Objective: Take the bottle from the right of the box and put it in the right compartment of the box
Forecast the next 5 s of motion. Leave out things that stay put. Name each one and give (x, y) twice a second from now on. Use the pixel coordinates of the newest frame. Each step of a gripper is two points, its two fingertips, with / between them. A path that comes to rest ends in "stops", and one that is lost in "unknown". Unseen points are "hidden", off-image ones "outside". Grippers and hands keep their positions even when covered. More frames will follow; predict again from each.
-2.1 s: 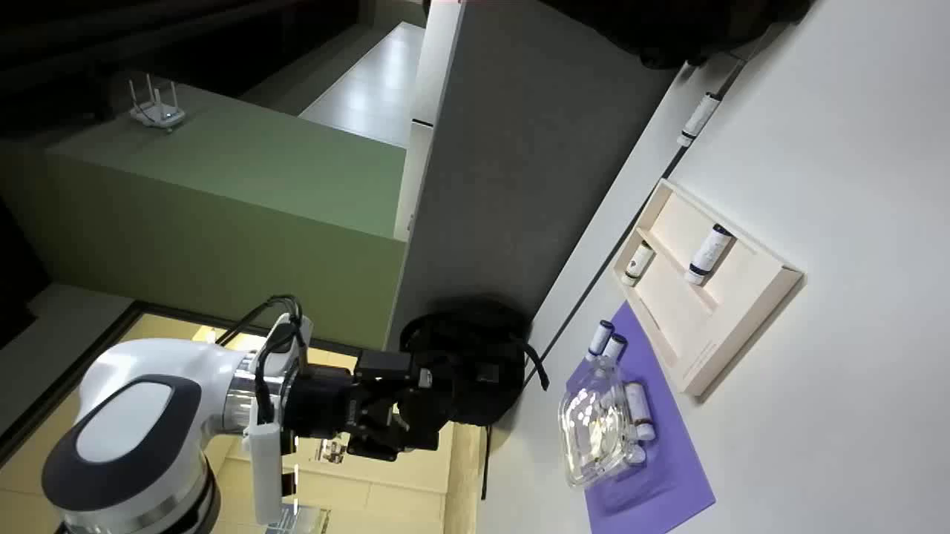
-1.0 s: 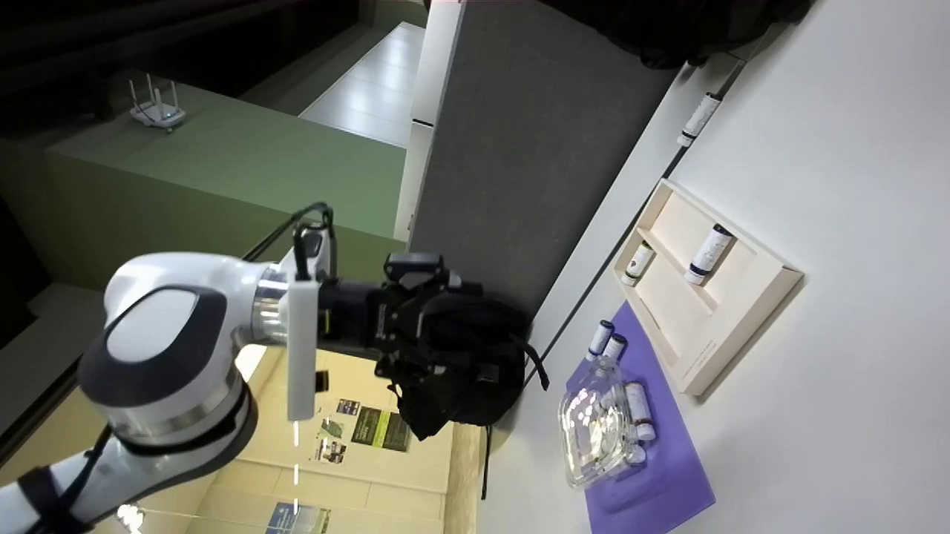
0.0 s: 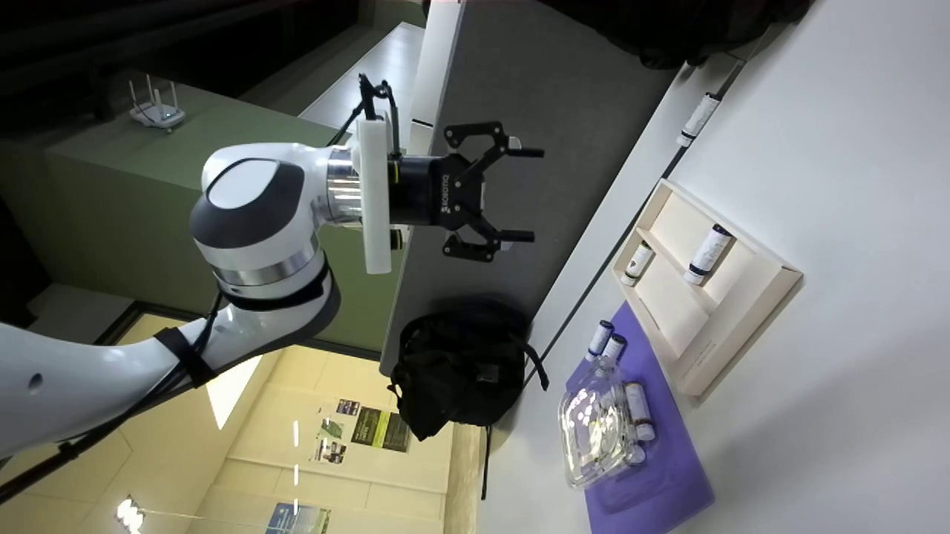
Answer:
gripper: (541, 154)/(534, 232) (575, 117)/(572, 192) (622, 49)/(635, 116) (619, 47)/(632, 111) (620, 30)/(645, 73) (638, 57)/(660, 89) (642, 59)/(664, 91) (644, 63)/(670, 96) (656, 87)/(679, 120) (662, 83)/(684, 116) (654, 94)/(677, 127)

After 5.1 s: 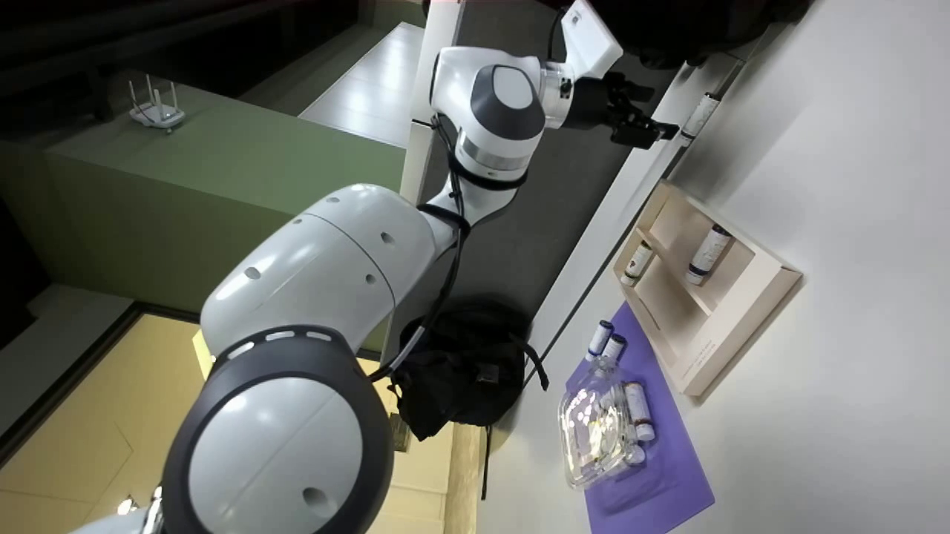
gripper: (652, 97)/(675, 130) (649, 114)/(670, 149) (663, 116)/(681, 153) (673, 111)/(688, 150) (672, 112)/(691, 148) (675, 116)/(694, 151) (682, 115)/(700, 152) (683, 115)/(700, 152) (683, 115)/(700, 152) (681, 118)/(702, 154) (684, 128)/(707, 162)

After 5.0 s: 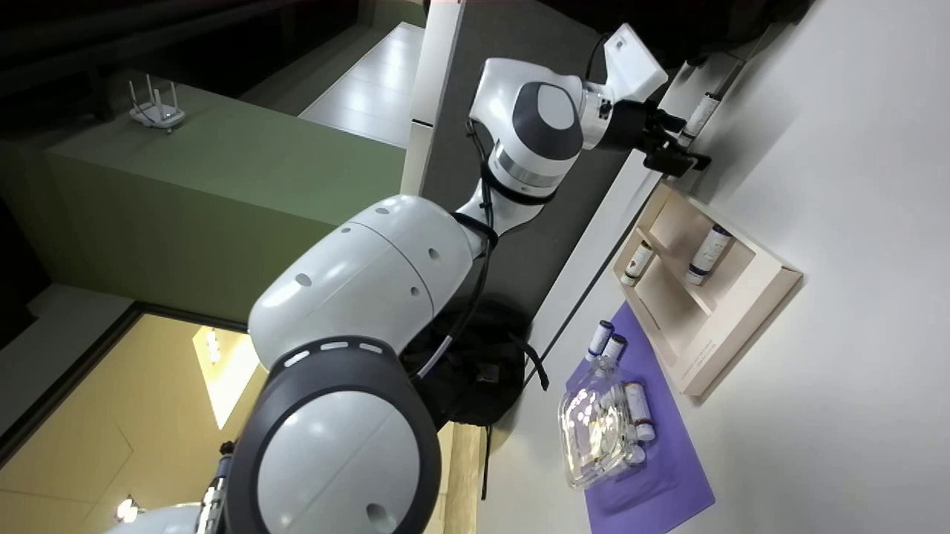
gripper: (684, 128)/(707, 162) (685, 128)/(708, 161) (698, 167)/(711, 196) (648, 183)/(653, 204) (657, 151)/(662, 187) (679, 128)/(674, 176) (668, 83)/(654, 140) (674, 76)/(658, 134) (691, 90)/(675, 148) (707, 99)/(697, 139) (712, 108)/(706, 131)

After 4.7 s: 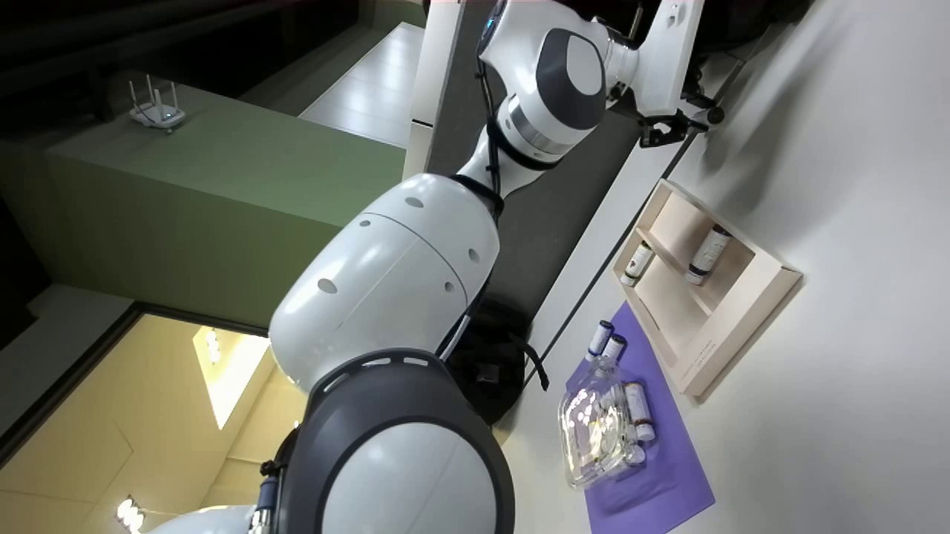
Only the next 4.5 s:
white bottle with dark cap: (702, 119) (674, 125) (622, 135) (622, 157) (626, 171) (636, 202) (647, 210) (655, 210) (660, 216) (671, 224)
gripper: (711, 102)/(704, 130) (680, 111)/(675, 133) (628, 119)/(630, 135) (627, 138)/(631, 151) (633, 157)/(638, 169) (638, 193)/(645, 204) (651, 197)/(660, 205) (658, 199)/(668, 205) (661, 205)/(671, 211) (661, 205)/(676, 214)

